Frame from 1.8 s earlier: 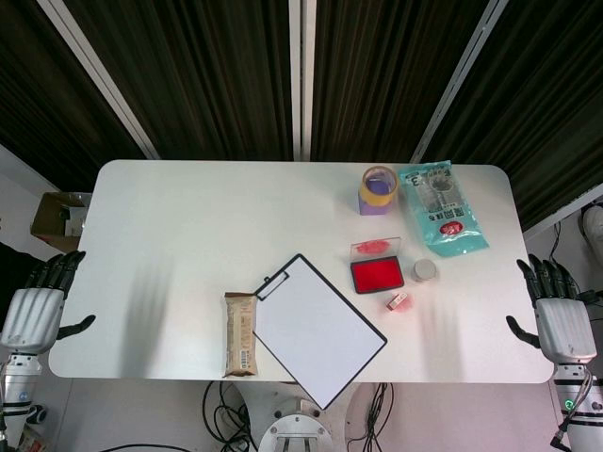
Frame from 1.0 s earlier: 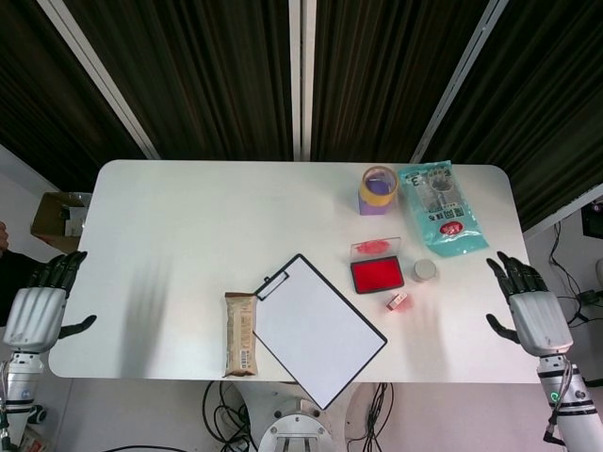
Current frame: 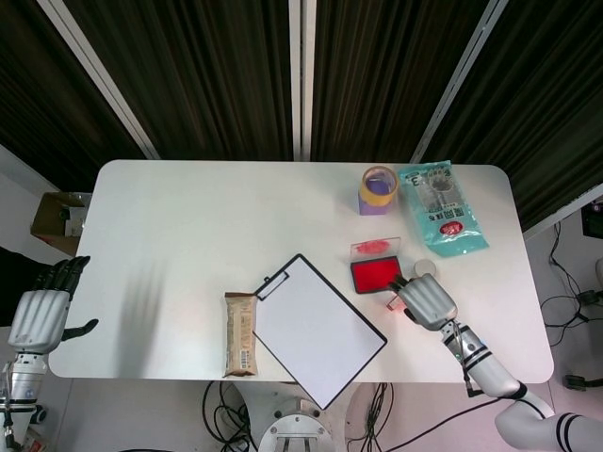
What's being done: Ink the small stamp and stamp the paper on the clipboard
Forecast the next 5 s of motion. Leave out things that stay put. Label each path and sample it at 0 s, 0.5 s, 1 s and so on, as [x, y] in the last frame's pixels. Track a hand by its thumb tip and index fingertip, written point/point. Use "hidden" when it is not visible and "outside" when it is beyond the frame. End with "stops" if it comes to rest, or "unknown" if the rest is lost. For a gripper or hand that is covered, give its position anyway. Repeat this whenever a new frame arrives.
small stamp: [397, 301] [397, 301] [396, 301] [395, 301] [394, 294] [390, 283] [385, 274] [383, 272] [382, 273] [375, 268] [357, 264]
left robot hand: [97, 320]/[89, 257] [97, 321]/[89, 257] [96, 321]/[89, 257] [96, 321]/[88, 257] [96, 321]/[87, 257] [94, 320]/[86, 256] [93, 320]/[84, 255] [92, 319]/[84, 255] [91, 318]/[82, 254] stops
right robot hand: [405, 311]/[389, 285] [399, 307]/[386, 288] [398, 306]/[386, 289] [398, 305]/[387, 289] [395, 299]/[387, 284] [390, 288]/[385, 276] [384, 277]/[380, 266] [382, 276]/[378, 265] [381, 278]/[377, 266] [374, 272]/[370, 261] [357, 269]/[352, 258]

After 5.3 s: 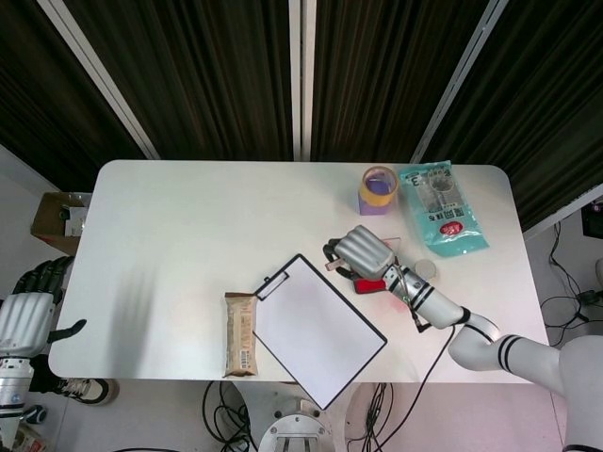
small stamp: [336, 264] [301, 269] [296, 267] [296, 269] [293, 268] [292, 269] [292, 270] [291, 270] [291, 265] [318, 268] [394, 290]
left robot hand: [85, 321]/[74, 257] [80, 320]/[68, 256] [75, 318]/[62, 254] [72, 319]/[57, 254] [69, 319]/[54, 255] [67, 319]/[52, 255] [64, 320]/[48, 256] [63, 320]/[46, 256] [64, 321]/[47, 257] [71, 323]/[55, 258] [83, 324]/[70, 259]
right robot hand: [337, 268]/[331, 259] [302, 273]/[293, 265] [298, 270]/[288, 262] [298, 272]/[288, 264] [295, 271]/[287, 262] [294, 272]/[285, 264] [294, 273]/[285, 265] [293, 273]/[285, 265] [292, 269]/[284, 260] [319, 273]/[312, 263] [394, 296]/[387, 285]

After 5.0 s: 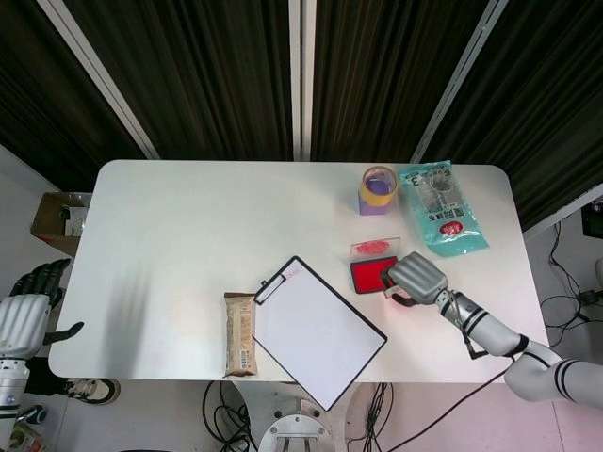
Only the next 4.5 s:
small stamp: [394, 290] [403, 301] [401, 304] [400, 306] [400, 306] [400, 304] [402, 305] stops
right robot hand: [394, 296]/[387, 285] [404, 307]/[398, 297] [401, 309]/[395, 299] [401, 311]/[396, 300] [402, 311]/[396, 300] [403, 308]/[390, 294] [406, 310]/[392, 297] [410, 311]/[398, 298] [421, 315]/[395, 279] [493, 304]/[488, 253]

